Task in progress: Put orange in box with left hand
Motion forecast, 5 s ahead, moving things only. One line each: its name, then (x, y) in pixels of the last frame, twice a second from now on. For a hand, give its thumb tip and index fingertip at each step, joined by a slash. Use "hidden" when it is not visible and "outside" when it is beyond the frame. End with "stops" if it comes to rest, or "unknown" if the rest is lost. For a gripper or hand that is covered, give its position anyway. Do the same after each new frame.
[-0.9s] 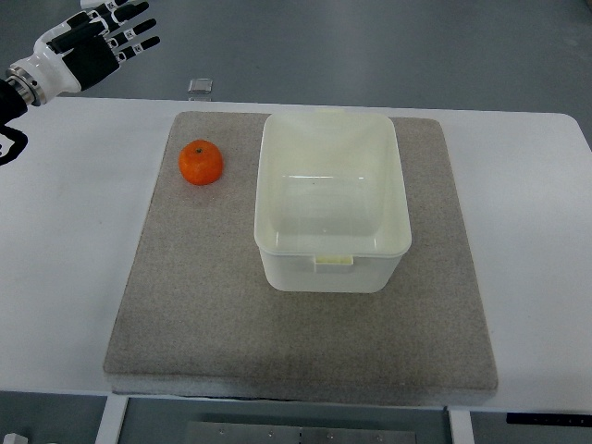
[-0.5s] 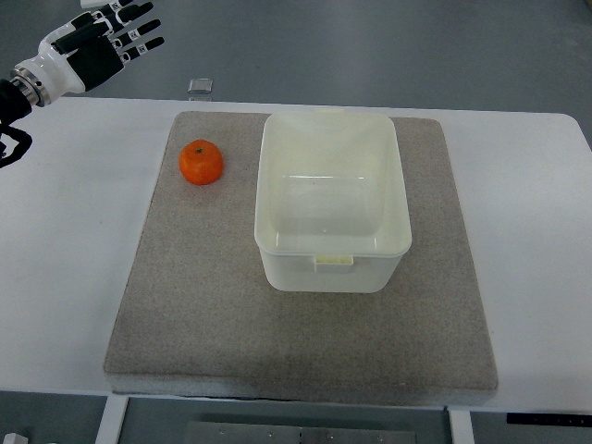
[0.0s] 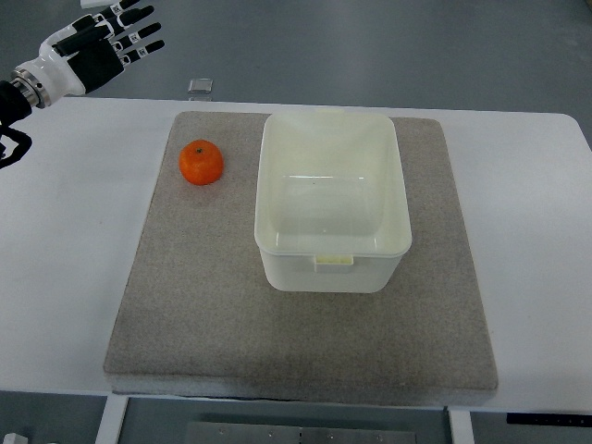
orange: (201, 163) (201, 163) (201, 163) (201, 163) (201, 163) (201, 163) (201, 163) (199, 156) (194, 126) (214, 108) (267, 118)
left robot hand: (140, 14)/(140, 0) (153, 40)/(148, 9) (181, 92)/(181, 46) (196, 131)/(204, 76) (195, 154)/(213, 97) (192, 175)/(220, 116) (188, 187)/(223, 134) (190, 185)/(222, 139) (187, 155)/(216, 110) (206, 139)/(240, 93) (253, 152)/(297, 106)

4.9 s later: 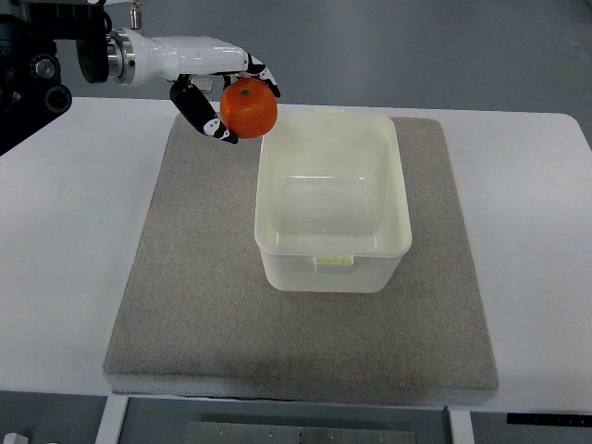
orange: (249, 108) (313, 144) (326, 159) (331, 165) (304, 171) (286, 176) stops
left robot hand: (237, 142)/(278, 95) (296, 177)/(346, 134) (309, 189)/(358, 149) (313, 194)/(362, 155) (316, 173)/(373, 111) (308, 126)/(338, 32) (253, 76)/(245, 4) (205, 64)/(196, 18) (167, 61)/(166, 35) (164, 57)/(163, 32) (166, 55)/(165, 31)

